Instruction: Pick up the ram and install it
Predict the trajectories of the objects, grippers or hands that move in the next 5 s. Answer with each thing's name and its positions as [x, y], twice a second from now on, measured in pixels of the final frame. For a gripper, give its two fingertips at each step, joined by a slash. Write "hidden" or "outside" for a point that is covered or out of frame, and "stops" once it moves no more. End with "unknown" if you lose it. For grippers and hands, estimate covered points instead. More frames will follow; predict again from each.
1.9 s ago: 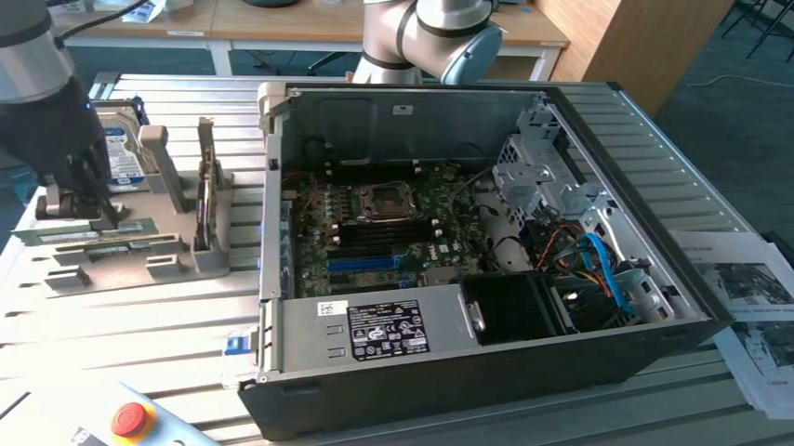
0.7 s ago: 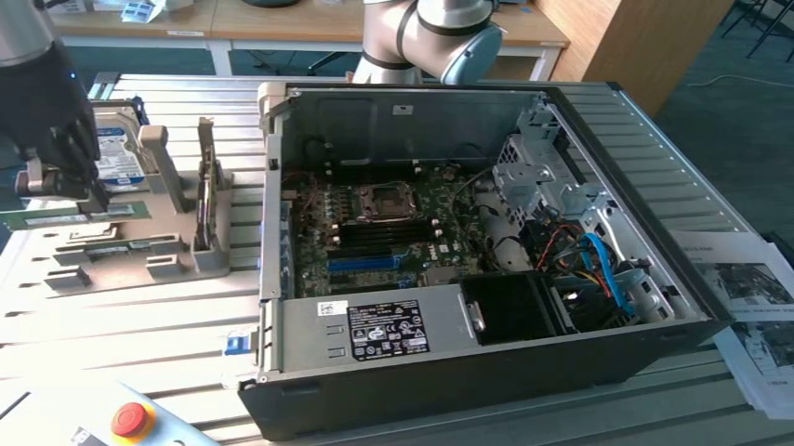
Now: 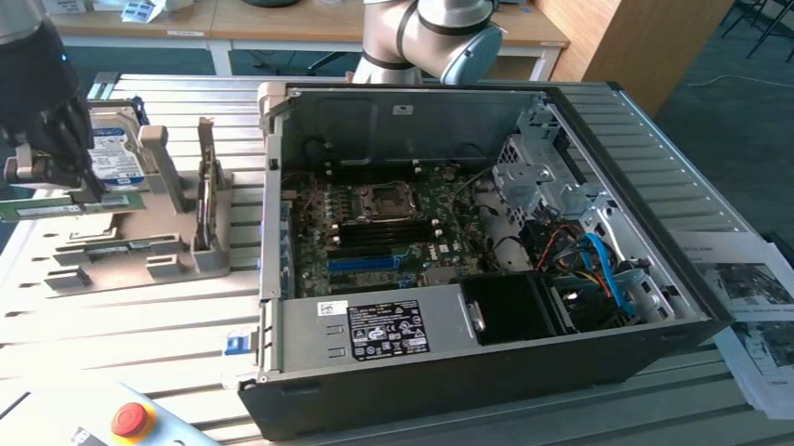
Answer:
green RAM stick: [67, 204] [63, 198] [59, 192] [55, 184] [51, 177] [47, 169] [44, 164] [42, 162] [40, 158] stops
gripper: [97, 199]/[97, 201] [93, 193]/[93, 194] [90, 187]/[89, 188] [85, 179]/[85, 181] [81, 172]/[80, 173] [76, 164]/[76, 165] [72, 157]/[71, 159] [72, 157]/[71, 158] [70, 155]/[70, 156] stops

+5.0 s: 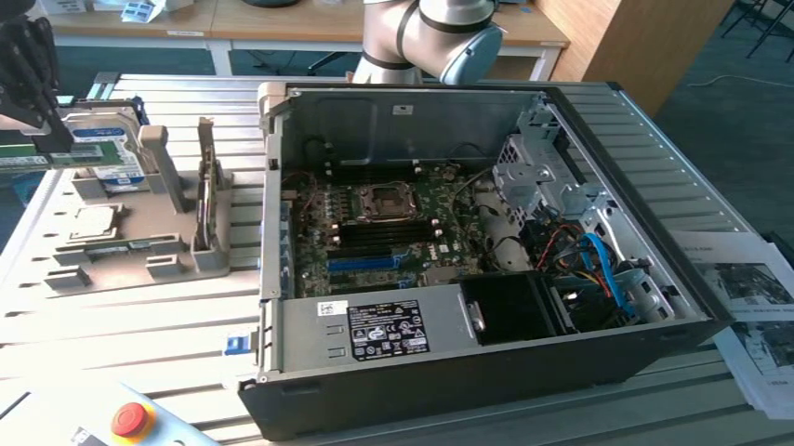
green RAM stick: [38, 155] [42, 155] [49, 155] [60, 155] [72, 155] [82, 155] [94, 155] [106, 155] [119, 155] [131, 155] [143, 155]
gripper: [68, 151]/[67, 152] [72, 151]/[71, 152] [81, 151]/[80, 152] [91, 150]/[90, 152] [102, 150]/[101, 151] [113, 150]/[113, 151] [124, 150]/[123, 151] [134, 150]/[134, 151] [146, 150]/[146, 151] [159, 150]/[159, 151] [172, 150]/[172, 151]

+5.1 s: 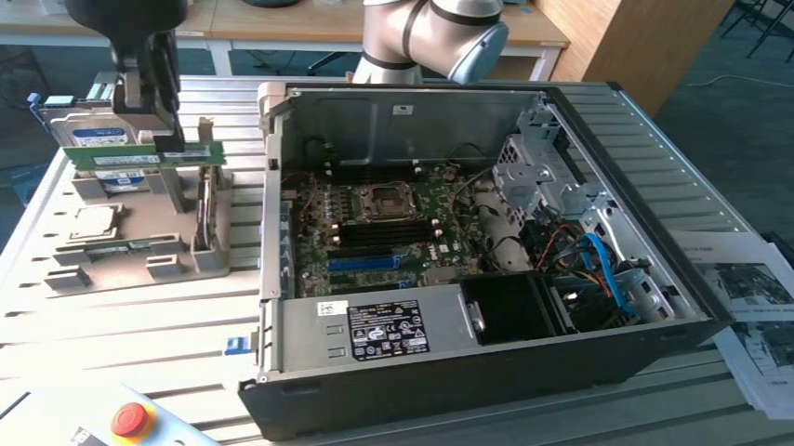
green RAM stick: [145, 155] [163, 155] [175, 155] [189, 155] [203, 155] [218, 155] [236, 155] [257, 155] [274, 154] [290, 154] [307, 154]
gripper: [175, 150]/[174, 151] [188, 150]/[188, 151] [201, 149]/[201, 151] [215, 149]/[215, 151] [230, 149]/[230, 151] [246, 149]/[246, 150] [263, 149]/[263, 150] [279, 149]/[279, 150] [296, 149]/[296, 150] [313, 148]/[314, 150] [330, 148]/[330, 149]

